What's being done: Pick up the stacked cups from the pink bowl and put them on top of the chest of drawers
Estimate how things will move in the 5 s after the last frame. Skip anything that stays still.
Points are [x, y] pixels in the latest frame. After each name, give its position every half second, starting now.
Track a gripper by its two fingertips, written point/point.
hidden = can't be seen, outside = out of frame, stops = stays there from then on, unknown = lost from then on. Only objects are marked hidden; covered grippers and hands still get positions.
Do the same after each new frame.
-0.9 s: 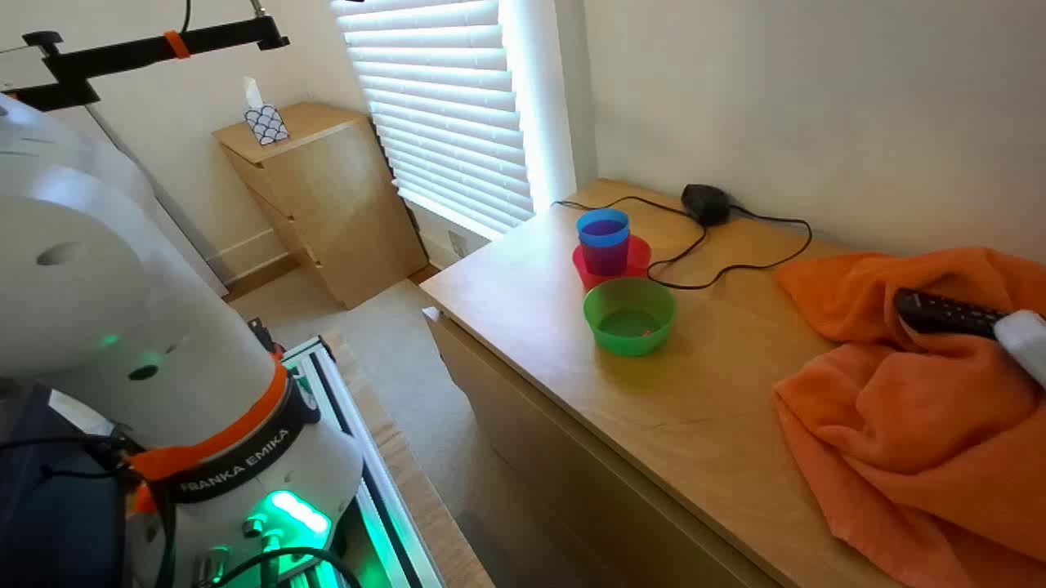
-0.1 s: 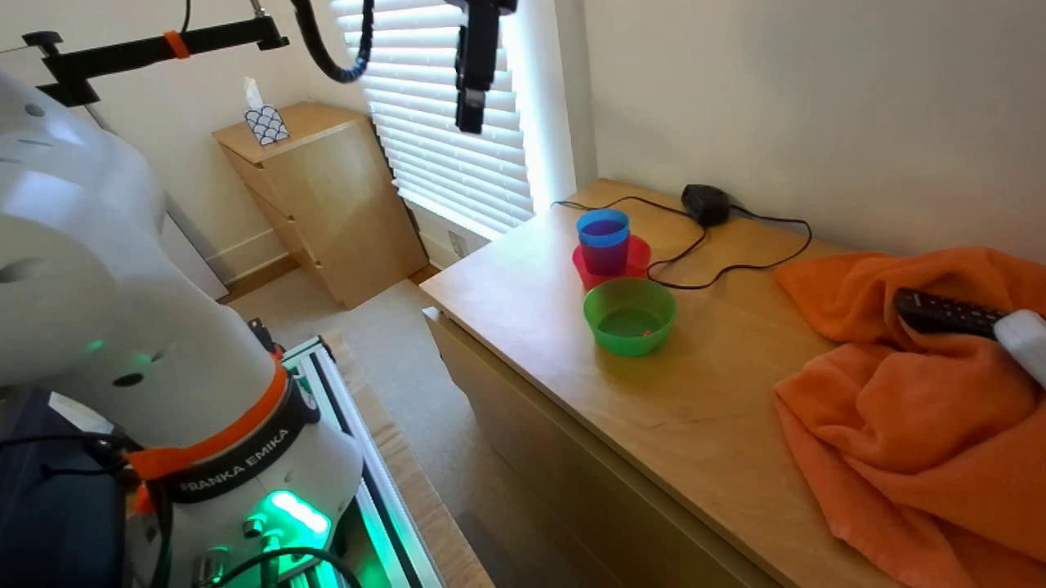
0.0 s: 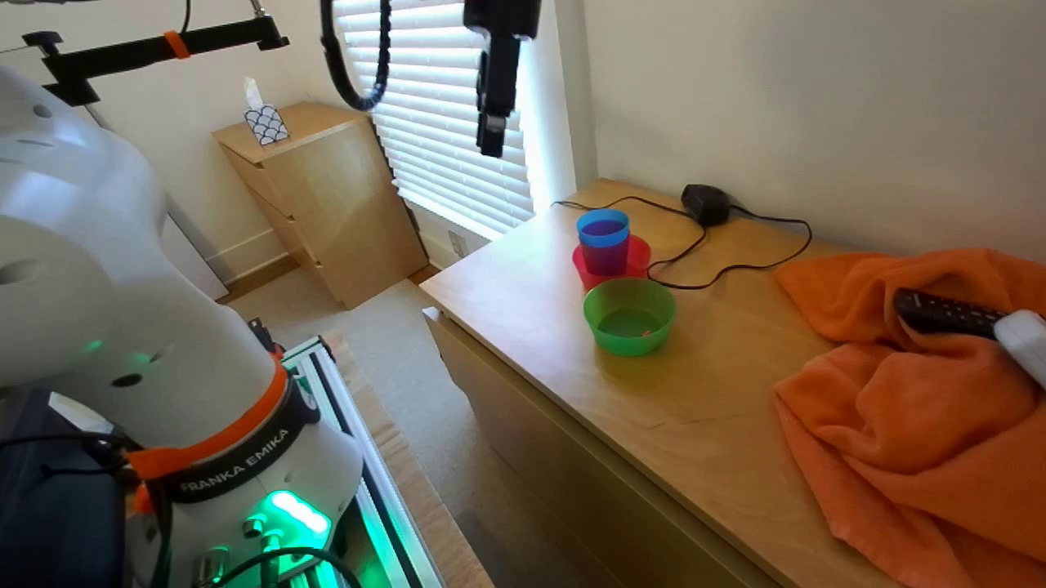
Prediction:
stacked blue and pink cups: [605, 245] [605, 245] [605, 245] [605, 245] [600, 224] [621, 146] [700, 149] [715, 190] [730, 232] [743, 265] [746, 266]
gripper: [490, 153]/[483, 146] [589, 229]/[587, 207] [610, 243]/[611, 222] [596, 256]/[597, 244] [599, 243]/[599, 240] [612, 134]/[612, 132] [693, 169]/[695, 167] [681, 207]/[684, 205] [709, 247]/[711, 245] [742, 288]/[742, 284] [749, 285]/[747, 281]

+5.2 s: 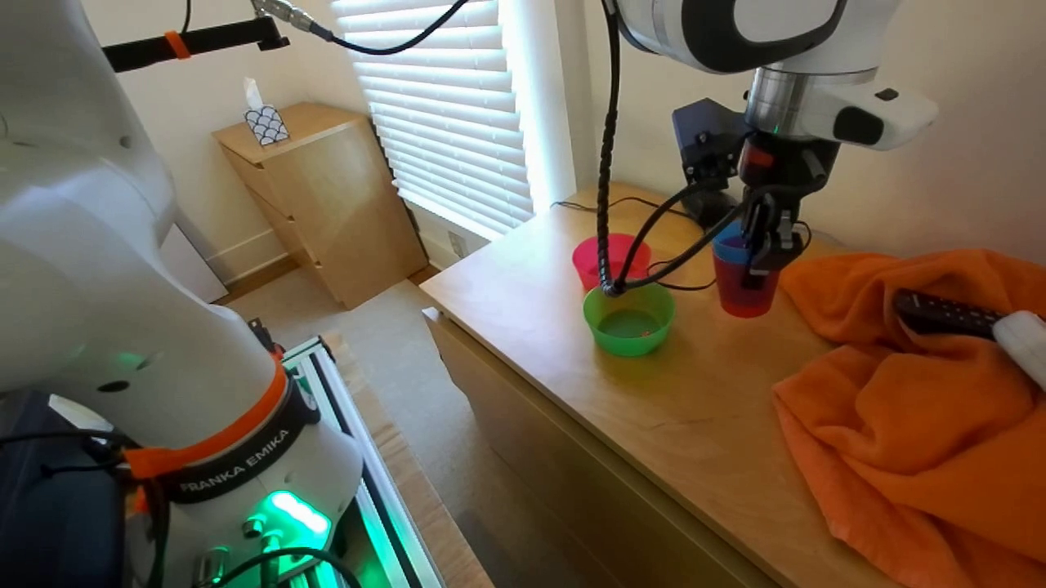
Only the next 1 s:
stacked blue and pink cups: [747, 266] [736, 296] [737, 297]
gripper: [751, 287]/[750, 284] [738, 320]/[735, 311] [787, 265]/[767, 227]

